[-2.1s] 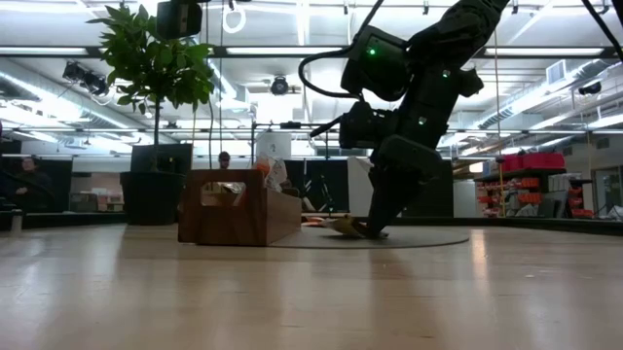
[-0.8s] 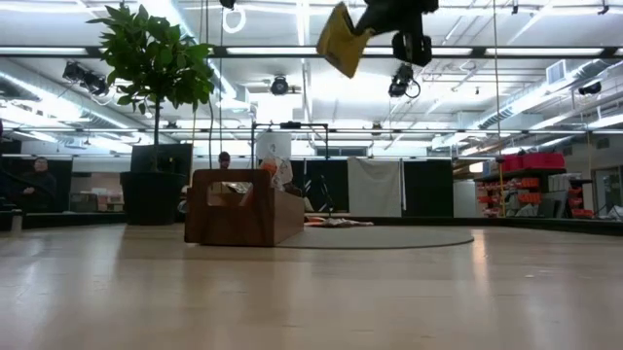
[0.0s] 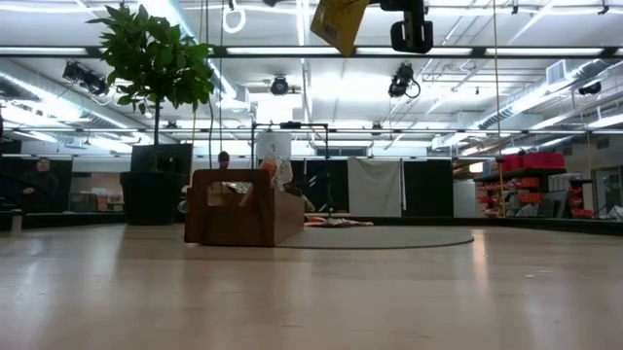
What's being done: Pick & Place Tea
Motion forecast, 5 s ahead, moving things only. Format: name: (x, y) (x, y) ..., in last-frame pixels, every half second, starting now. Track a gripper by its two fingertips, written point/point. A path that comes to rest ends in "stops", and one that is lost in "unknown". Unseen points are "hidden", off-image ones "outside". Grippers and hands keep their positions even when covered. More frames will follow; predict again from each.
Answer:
yellow tea packet: (340, 20) (341, 18) (339, 15) (327, 5) hidden hidden hidden hidden hidden hidden hidden
robot's left gripper: outside (339, 8)/outside (336, 2)/(336, 2) outside outside outside outside outside outside outside outside
robot's right gripper: (355, 1)/(355, 1) outside outside outside outside outside outside outside outside outside outside

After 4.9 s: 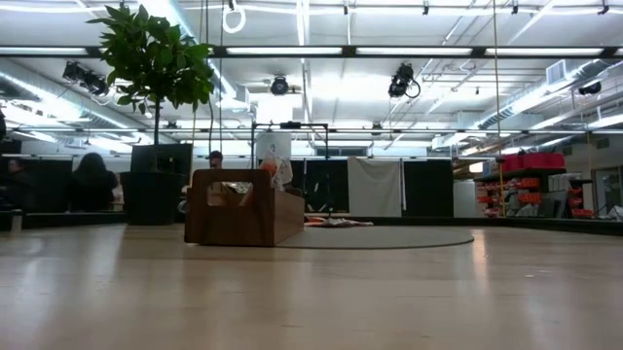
yellow tea packet: hidden hidden hidden hidden hidden (346, 2) (341, 7) (339, 11) (339, 15) (339, 20) (325, 33)
robot's left gripper: outside outside outside outside outside outside outside (331, 5)/outside (330, 3)/outside (329, 3)/(329, 3) (323, 30)/(323, 30)
robot's right gripper: outside outside outside outside outside outside (354, 7)/(354, 7) (354, 14)/(354, 14) (355, 17)/(355, 17) (358, 20)/(358, 20) (358, 14)/(361, 10)

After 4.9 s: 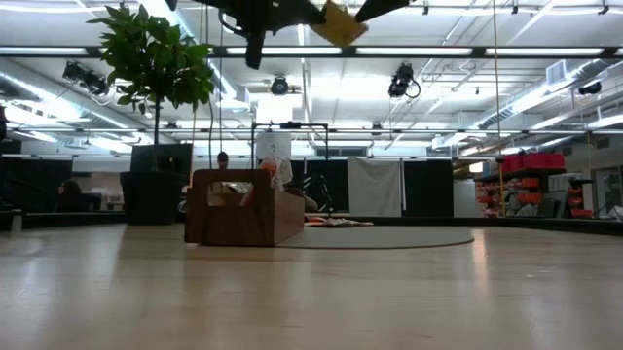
yellow tea packet: (339, 24) (270, 67) (259, 133) (261, 145) (264, 157) (265, 162) (265, 163) (266, 165) (269, 175) (273, 183) hidden
robot's left gripper: (326, 17)/(327, 17) (279, 66)/(279, 66) (254, 124)/(254, 123) (254, 153)/(254, 153) (254, 163)/(254, 163) (262, 166)/(263, 166) (263, 163)/(263, 163) (263, 164)/(264, 164) (265, 179)/(265, 179) (269, 179)/(271, 178) (263, 174)/(278, 162)
robot's right gripper: (357, 19)/(359, 16) (368, 12)/(375, 12) stops

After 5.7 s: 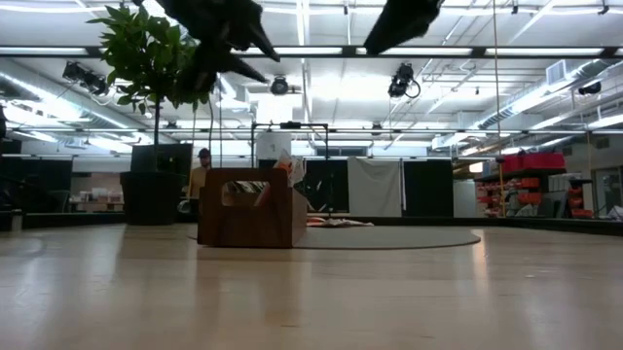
orange tea packet: (356, 224) (356, 224) (356, 224) (356, 224) (356, 224) (356, 222) (357, 205) (361, 163) (360, 101) (341, 46) (324, 1)
robot's left gripper: (265, 86)/(277, 67) (251, 42)/(260, 17) (262, 54)/(271, 33) (270, 61)/(280, 43) (270, 61)/(280, 43) (270, 62)/(279, 43) (270, 62)/(279, 43) (270, 62)/(279, 44) (290, 19)/(290, 4) outside outside
robot's right gripper: (366, 50)/(369, 55) (363, 127)/(374, 132) (374, 189)/(375, 189) (361, 212)/(361, 211) (357, 217)/(358, 217) (358, 224)/(360, 223) (361, 224)/(361, 224) (367, 192)/(367, 192) (365, 97)/(365, 97) outside outside

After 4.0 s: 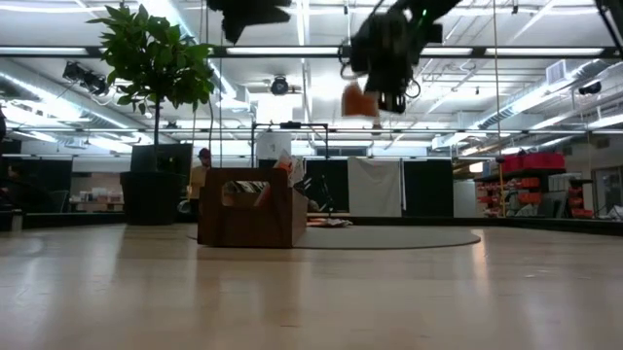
orange tea packet: (360, 101) (341, 46) (324, 1) (320, 0) (320, 0) hidden hidden hidden hidden (204, 12) hidden
robot's left gripper: (290, 19)/(290, 4) outside outside outside outside outside outside outside outside outside outside
robot's right gripper: (365, 97)/(365, 97) outside outside outside outside outside outside outside outside outside outside

